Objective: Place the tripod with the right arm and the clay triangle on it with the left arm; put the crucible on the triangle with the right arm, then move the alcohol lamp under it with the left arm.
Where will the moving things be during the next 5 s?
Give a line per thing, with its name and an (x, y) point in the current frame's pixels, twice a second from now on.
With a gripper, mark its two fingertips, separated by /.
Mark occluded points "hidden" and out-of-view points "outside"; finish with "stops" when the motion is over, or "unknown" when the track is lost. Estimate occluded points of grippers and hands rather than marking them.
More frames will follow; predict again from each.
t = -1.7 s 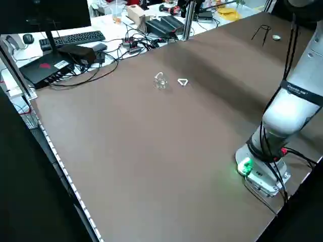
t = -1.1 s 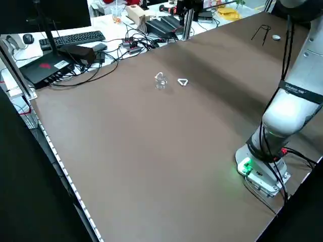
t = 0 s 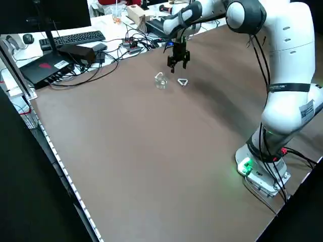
black metal tripod: (262, 34) (262, 34) (262, 34) (262, 34) (261, 34) (259, 33) (247, 41) (234, 50) (230, 52) (228, 53) (225, 54)
white clay triangle: (183, 82) (183, 82) (183, 82) (183, 82) (183, 82) (183, 82) (182, 78) (180, 74) (185, 63) (190, 50) (195, 39)
left gripper: (173, 73)/(185, 69) (175, 76)/(184, 73) (178, 80)/(184, 78) (178, 83)/(184, 81) (179, 84)/(183, 83) (180, 85)/(183, 83) (179, 80)/(182, 79) (178, 75)/(181, 74) (184, 63)/(186, 62) (189, 50)/(192, 49) (195, 38)/(197, 37)
right gripper: (266, 22)/(273, 25) (267, 25)/(272, 27) (268, 27)/(271, 29) (268, 27)/(271, 28) (267, 27)/(269, 28) (265, 27)/(267, 28) (253, 37)/(255, 38) (242, 47)/(244, 48) (238, 49)/(240, 50) (235, 50)/(237, 51) (232, 52)/(235, 53)

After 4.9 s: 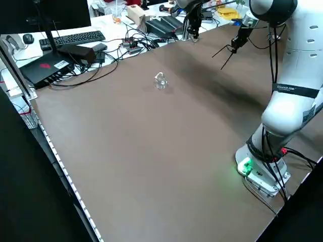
white clay triangle: (194, 39) (196, 36) (201, 34) (209, 35) (218, 35) (222, 40) (226, 44) (229, 48) (228, 49) (228, 51) (227, 52)
left gripper: (194, 39)/(197, 38) (197, 35)/(199, 34) (201, 33)/(203, 32) (209, 34)/(211, 33) (217, 35)/(219, 34) (221, 40)/(224, 39) (226, 44)/(228, 43) (229, 48)/(231, 47) (228, 49)/(231, 48) (228, 51)/(231, 50) (219, 49)/(224, 45)
right gripper: (233, 51)/(235, 52) (231, 52)/(234, 54) (235, 48)/(239, 49) (247, 34)/(252, 37) (259, 21)/(266, 24) (265, 26)/(271, 28) (270, 30)/(277, 33) (274, 33)/(280, 36) stops

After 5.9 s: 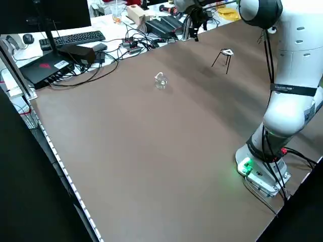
left gripper: (197, 41)/(206, 30) (173, 49)/(186, 39) (154, 61)/(169, 52) (145, 67)/(161, 59) (143, 69)/(158, 62) (146, 75)/(161, 68) (148, 81)/(163, 74) (151, 84)/(166, 77) (153, 85)/(168, 78) (156, 85)/(167, 79) (167, 78)/(177, 72)
right gripper: (274, 28)/(276, 30) (267, 23)/(269, 24) (259, 21)/(261, 23) (249, 26)/(252, 27) (241, 32)/(244, 33) (236, 37)/(239, 38) (232, 42)/(234, 44) (229, 45)/(232, 47) (229, 47)/(232, 49) (229, 43)/(234, 45) (238, 28)/(244, 31)

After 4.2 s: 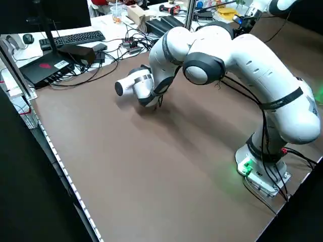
left gripper: (154, 86)/(169, 78) (156, 85)/(166, 79) (175, 72)/(184, 67) (188, 68)/(197, 62) (197, 67)/(206, 61) (206, 66)/(215, 60) (212, 64)/(221, 59) (216, 63)/(224, 58) (217, 63)/(226, 57) stops
right gripper: (229, 48)/(232, 49) (230, 39)/(235, 41) (243, 20)/(249, 23) outside outside outside outside outside outside outside outside

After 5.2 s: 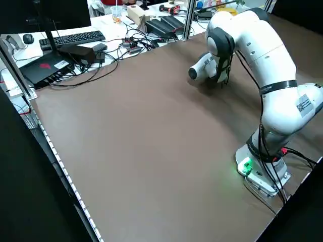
left gripper: (220, 62)/(228, 56) (219, 62)/(228, 56) (218, 62)/(227, 56) (217, 62)/(226, 56) (217, 62)/(225, 56) (217, 62)/(225, 56) (217, 62)/(225, 56) (216, 62)/(225, 56) (214, 62)/(225, 56) (212, 63)/(224, 55) (209, 63)/(222, 55)

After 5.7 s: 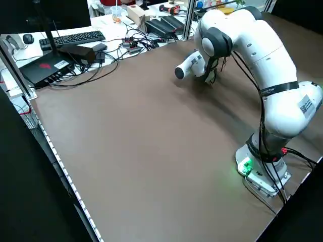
left gripper: (205, 63)/(218, 54) (203, 63)/(216, 54) (201, 63)/(215, 54) (201, 62)/(214, 54) (204, 61)/(217, 53) (207, 60)/(220, 52) (202, 55)/(215, 47) (191, 46)/(205, 38) (182, 38)/(197, 30) (177, 32)/(193, 24) (173, 27)/(191, 20)

